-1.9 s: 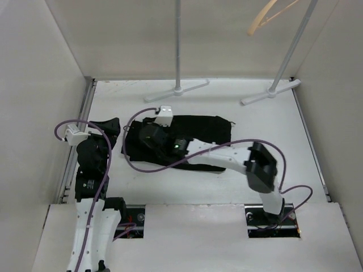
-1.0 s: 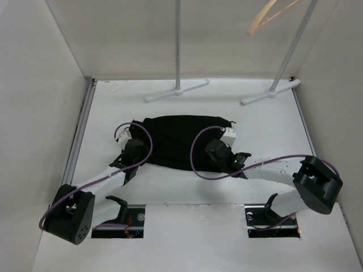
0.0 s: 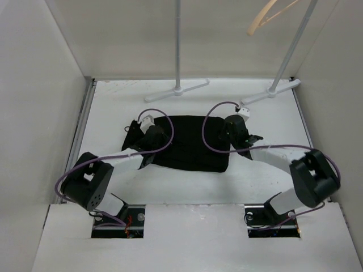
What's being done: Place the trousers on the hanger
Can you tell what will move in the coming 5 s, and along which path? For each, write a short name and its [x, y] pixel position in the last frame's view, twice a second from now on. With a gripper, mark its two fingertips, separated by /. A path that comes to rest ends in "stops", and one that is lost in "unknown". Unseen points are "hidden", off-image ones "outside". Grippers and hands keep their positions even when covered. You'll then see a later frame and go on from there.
wooden hanger: [276, 7] [276, 7] [276, 7] [276, 7] [276, 7] [276, 7] [275, 5] [270, 10] [262, 28] [253, 66] [231, 120]
robot's left gripper: [167, 141]/[170, 138] [147, 151]/[151, 148] [149, 147]/[158, 142] [163, 153]/[173, 150] [166, 154]/[176, 152] [166, 154]/[176, 151] [166, 154]/[176, 151] [166, 152]/[176, 150] [164, 150]/[173, 147] [172, 139]/[180, 137] [203, 139]/[212, 139]
robot's right gripper: [221, 131]/[221, 131] [212, 128]/[215, 129] [221, 93]/[222, 93] outside/[286, 6] [269, 3]/[277, 13] outside/[269, 3] outside [260, 1]/[260, 2] [244, 32]/[244, 32] [229, 86]/[229, 86] [216, 140]/[217, 140]

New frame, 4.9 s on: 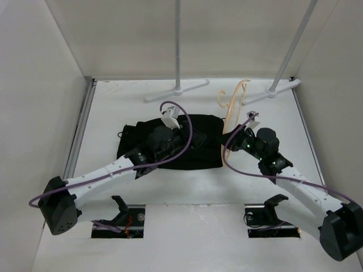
wooden hanger: [233, 118] [225, 129] [223, 133] [221, 133] [222, 133] [230, 129] [233, 128] [211, 127] [194, 125] [191, 125] [198, 127]
robot's left gripper: [197, 136]/[206, 135] [213, 139]/[223, 140] [219, 134]/[225, 135] [219, 132]/[221, 132] [220, 134]/[223, 134] [204, 132]/[222, 131] [197, 138]/[207, 138] [135, 137]/[149, 128] [124, 169]/[134, 153] [126, 156]/[133, 143] [120, 157]/[129, 141]
robot's right gripper: [216, 136]/[217, 136] [211, 150]/[211, 150] [211, 152]/[211, 152] [212, 151]/[218, 151] [213, 148]/[217, 147] [219, 143]/[219, 143] [229, 138]/[229, 138] [206, 144]/[206, 144] [190, 144]/[191, 144] [188, 145]/[188, 145] [194, 148]/[194, 148]

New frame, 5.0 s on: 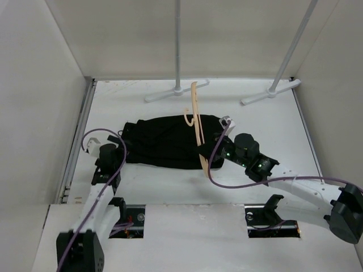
black trousers: [175, 142] [175, 142] [175, 142] [175, 142] [175, 142] [175, 142] [175, 142] [175, 142] [174, 142] [183, 138] [190, 137]
wooden hanger: [198, 128] [214, 134] [217, 141] [218, 145] [219, 146] [221, 143] [219, 140] [219, 139] [219, 139] [206, 137] [192, 141]
robot's left gripper: [118, 156]/[128, 140] [158, 143]/[167, 139] [202, 140]/[215, 139] [218, 140]/[220, 140] [219, 139]/[221, 139] [218, 137]/[220, 136] [215, 134]/[217, 133] [216, 134]/[218, 134] [214, 135]/[216, 134] [203, 131]/[204, 130] [189, 135]/[191, 134]
robot's right gripper: [195, 147]/[195, 147] [206, 151]/[206, 151] [210, 156]/[210, 155] [212, 158]/[212, 158] [227, 148]/[227, 148] [226, 139]/[228, 140] [218, 134]/[223, 136] [220, 129]/[227, 131] [216, 136]/[217, 136] [225, 122]/[225, 122] [236, 126]/[236, 126]

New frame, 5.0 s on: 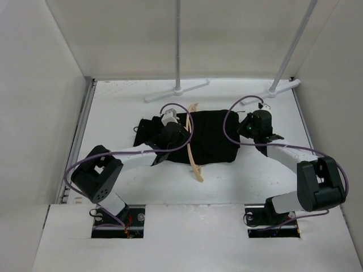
black trousers: [190, 137] [191, 137] [195, 133] [202, 137] [205, 132] [208, 122] [245, 82] [256, 35] [258, 27] [267, 29] [271, 36]
wooden hanger: [191, 142] [187, 142] [191, 135] [197, 135] [202, 128] [211, 120] [238, 72] [252, 20] [263, 4] [272, 3] [277, 4]
robot's left gripper: [189, 135]/[191, 134] [187, 132]/[189, 132] [193, 122]/[196, 122] [202, 122]/[204, 122] [203, 119]/[205, 119] [185, 105]/[205, 104] [157, 118]/[174, 116] [156, 141]/[175, 139] [160, 145]/[179, 142] stops
robot's right gripper: [236, 126]/[236, 126] [232, 121]/[241, 126] [204, 139]/[209, 138] [190, 144]/[197, 141] [188, 142]/[188, 142] [198, 135]/[199, 135] [222, 87]/[222, 87] [243, 18]/[243, 18] outside outside [276, 0]/[272, 9]

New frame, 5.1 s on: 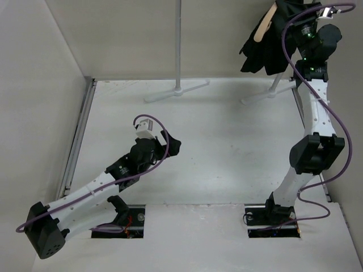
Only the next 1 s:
wooden hanger: [277, 5] [269, 2] [278, 5]
robot's left gripper: [162, 145]/[180, 141] [149, 145]/[167, 139] [152, 152]/[170, 147]
robot's right gripper: [277, 1]/[272, 13] [282, 28]/[282, 42] [286, 97]/[298, 110]

